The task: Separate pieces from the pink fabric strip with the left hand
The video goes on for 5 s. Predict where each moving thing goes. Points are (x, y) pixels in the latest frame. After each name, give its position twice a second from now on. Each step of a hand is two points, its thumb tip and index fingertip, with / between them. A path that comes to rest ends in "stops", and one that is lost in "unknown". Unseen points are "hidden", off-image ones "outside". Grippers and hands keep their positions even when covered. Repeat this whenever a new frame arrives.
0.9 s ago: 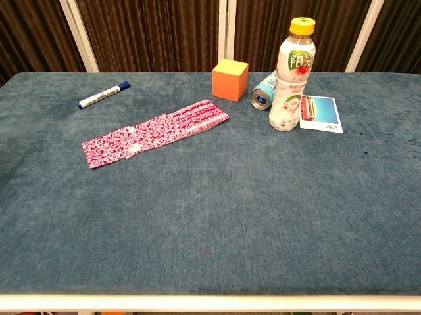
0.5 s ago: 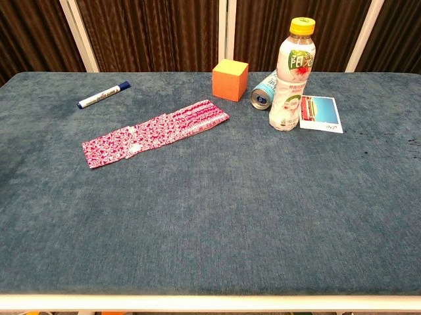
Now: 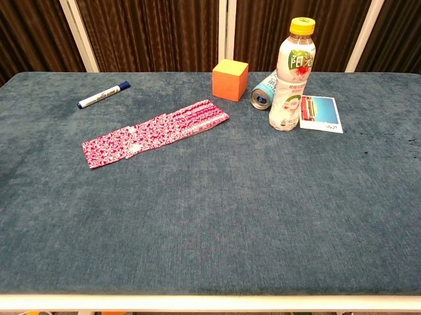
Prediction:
pink patterned card: (101, 151) (101, 151) (101, 151) (101, 151) (101, 152) (93, 148) (76, 137) (72, 135) stops
pink patterned card: (114, 146) (114, 146) (114, 146) (114, 146) (114, 146) (114, 146) (114, 146) (114, 146) (114, 146) (114, 146) (114, 159)
left five-fingered robot hand: outside outside (38, 157)/(72, 124) (74, 169)/(103, 141) (77, 175)/(105, 152) (71, 173)/(98, 151) (54, 157)/(78, 138) (44, 148)/(66, 129) (72, 152)/(97, 133) (86, 160)/(111, 143) (86, 179)/(113, 159)

